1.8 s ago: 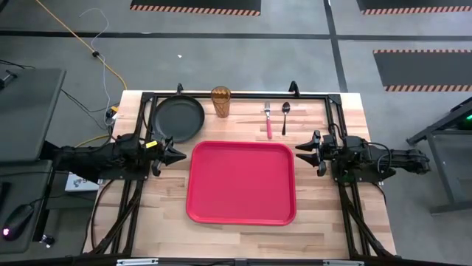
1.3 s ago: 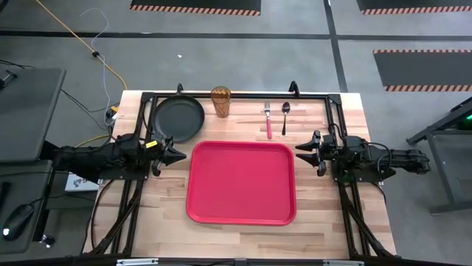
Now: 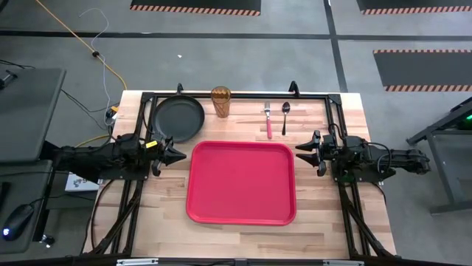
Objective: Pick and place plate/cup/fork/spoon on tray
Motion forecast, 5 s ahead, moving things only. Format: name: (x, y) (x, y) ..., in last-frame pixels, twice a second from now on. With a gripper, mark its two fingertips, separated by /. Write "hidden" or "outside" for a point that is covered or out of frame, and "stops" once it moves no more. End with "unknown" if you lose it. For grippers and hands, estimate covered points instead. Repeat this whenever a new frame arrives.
dark round plate: (178, 118) (178, 118) (178, 118) (178, 118) (178, 118) (178, 118) (178, 118) (178, 118) (170, 118) (160, 117) (179, 98)
robot's left gripper: (186, 157)/(186, 157) (186, 157)/(186, 157) (186, 157)/(186, 157) (186, 157)/(186, 157) (186, 157)/(186, 157) (183, 134)/(183, 134) (176, 136)/(185, 140) (174, 139)/(181, 147) (176, 137)/(182, 143) (176, 133)/(176, 133) (182, 122)/(182, 122)

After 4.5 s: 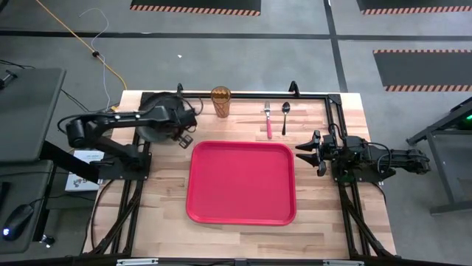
dark round plate: (160, 117) (179, 98) (236, 160) (240, 168) (244, 176) (246, 180) stops
robot's left gripper: (176, 133)/(176, 133) (182, 122)/(182, 122) (214, 178)/(214, 178) (225, 192)/(225, 192) (229, 202)/(227, 204) (231, 201)/(228, 209) (242, 176)/(242, 190) (227, 123)/(232, 137) (190, 102)/(198, 109) (189, 98)/(197, 102) (190, 99)/(199, 102)

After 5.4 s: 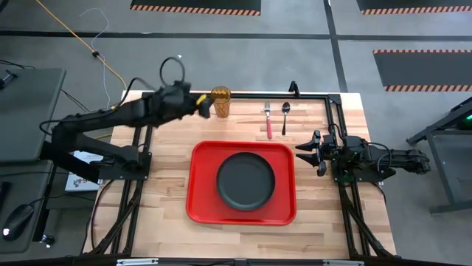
amber translucent cup: (221, 102) (221, 102) (221, 102) (221, 102) (222, 96) (208, 108) (202, 146) (203, 156) (202, 149) stops
robot's left gripper: (205, 96)/(214, 98) (204, 89)/(215, 90) (208, 99)/(219, 99) (211, 99)/(217, 98) (212, 94)/(212, 94) (198, 96)/(199, 96) (199, 135)/(199, 135) (204, 149)/(204, 149) (201, 143)/(201, 143) (201, 143)/(202, 145) (203, 140)/(205, 148)

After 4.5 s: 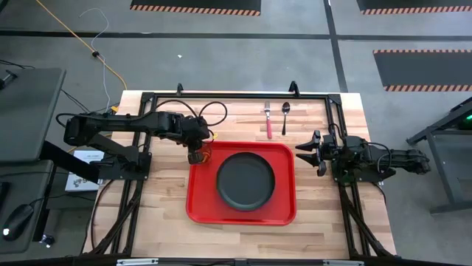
robot's left gripper: (201, 143)/(202, 145) (203, 140)/(205, 148) (205, 137)/(208, 148) (208, 121)/(211, 134) (184, 99)/(184, 111) (186, 100)/(186, 111) (192, 104)/(192, 112) (193, 98)/(195, 105) stops
robot's right gripper: (297, 155)/(296, 148) (297, 155)/(296, 148) (297, 155)/(296, 148) (297, 155)/(296, 148) (297, 155)/(296, 148) (301, 146)/(300, 140) (331, 109)/(327, 107) (283, 118)/(288, 119) (264, 121)/(271, 121) (264, 125)/(270, 124) (267, 125)/(268, 125)

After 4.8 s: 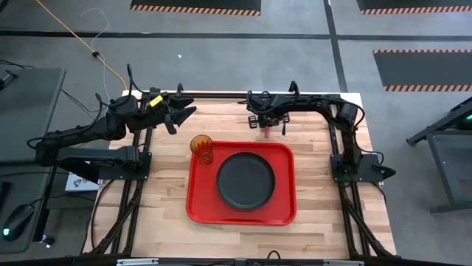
pink-handled fork: (267, 120) (273, 140) (279, 161) (284, 180) (278, 177) (276, 176) (280, 180) (285, 183) stops
robot's right gripper: (265, 126)/(269, 125) (271, 121)/(272, 121) (281, 157)/(281, 157) (283, 186)/(284, 186) (277, 182)/(278, 182) (271, 180)/(271, 180) (282, 186)/(283, 186) (284, 189)/(286, 189) (280, 190)/(287, 190) (276, 161)/(285, 162) (279, 124)/(288, 126)

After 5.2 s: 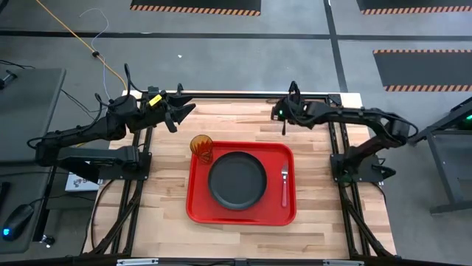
black-handled spoon: (285, 117) (285, 117) (285, 117) (281, 131) (276, 145) (276, 169) (276, 187) stops
robot's left gripper: (192, 97)/(195, 104) (192, 97)/(195, 104) (192, 97)/(195, 104) (192, 97)/(195, 103) (192, 97)/(195, 103) (192, 95)/(195, 103) (190, 93)/(194, 101) (190, 93)/(194, 101) (191, 94)/(194, 101) (196, 109)/(197, 114) (197, 133)/(197, 133)
robot's right gripper: (281, 115)/(290, 116) (280, 117)/(289, 119) (284, 117)/(288, 118) (287, 114)/(287, 114) (274, 137)/(274, 137) (276, 184)/(276, 184) (274, 185)/(274, 185) (272, 188)/(273, 189) (275, 174)/(284, 174) (280, 142)/(284, 140) (290, 128)/(290, 128)

